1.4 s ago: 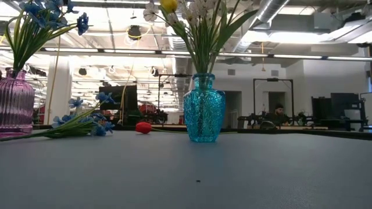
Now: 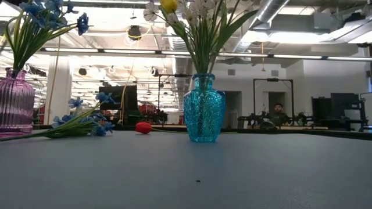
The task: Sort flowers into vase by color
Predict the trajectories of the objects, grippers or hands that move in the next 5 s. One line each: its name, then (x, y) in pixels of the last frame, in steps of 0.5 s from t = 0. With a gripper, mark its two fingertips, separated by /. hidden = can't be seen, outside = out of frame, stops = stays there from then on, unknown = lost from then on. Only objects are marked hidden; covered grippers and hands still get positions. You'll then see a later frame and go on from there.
blue flower bunch: (37, 36) (37, 36) (37, 36) (37, 36) (38, 37) (38, 37) (38, 38) (28, 36) (22, 36) stops
leafy green-stemmed flower bunch: (3, 35) (5, 33) (8, 32) (10, 30) (10, 32) (11, 34) (13, 39) stops
left gripper: outside outside outside outside outside (18, 4)/(13, 3) (22, 19)/(18, 17) (21, 12)/(9, 10) outside outside outside

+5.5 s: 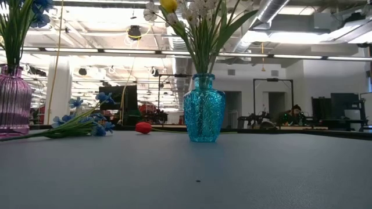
right gripper: outside outside outside outside outside outside outside outside (229, 13)/(232, 12) (230, 85)/(233, 84) (226, 117)/(228, 116)

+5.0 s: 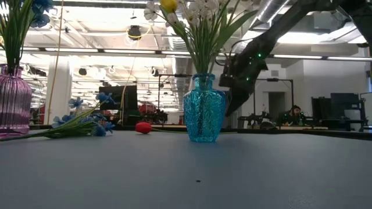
red tulip: (174, 130) (174, 130) (175, 130) (181, 111) hidden hidden hidden hidden hidden hidden hidden
right gripper: (226, 117)/(228, 116) (227, 131)/(230, 130) (228, 134)/(230, 133) (233, 113)/(236, 113) outside outside outside outside outside outside outside

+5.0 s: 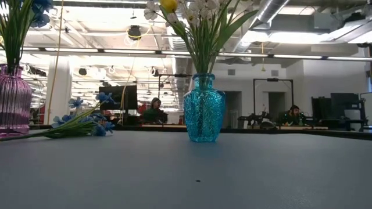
red tulip: hidden hidden hidden hidden hidden hidden (42, 12) (42, 25) (40, 31) (34, 28) (31, 30)

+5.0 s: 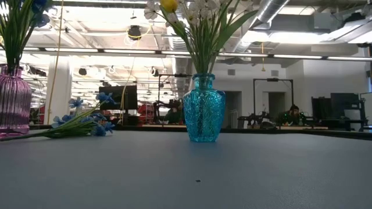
red tulip: (31, 30) (31, 30) (31, 30) (30, 32) (29, 36) (26, 37) (20, 37) (22, 37) (19, 35) stops
blue flower bunch: (22, 36) (22, 36) (23, 37) (22, 36) (22, 36) (20, 35) (15, 34) stops
right gripper: outside outside outside (52, 3)/(55, 3) (54, 10)/(56, 11) (48, 14)/(50, 16) (41, 19)/(44, 20) (44, 16)/(46, 17) (43, 13)/(47, 15) stops

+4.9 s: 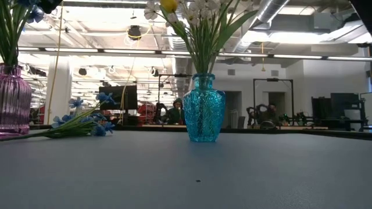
red tulip: (19, 35) (18, 35) (18, 35) (17, 35) (19, 35) (22, 36) (24, 37) (26, 37) (26, 37) (27, 37) (29, 35)

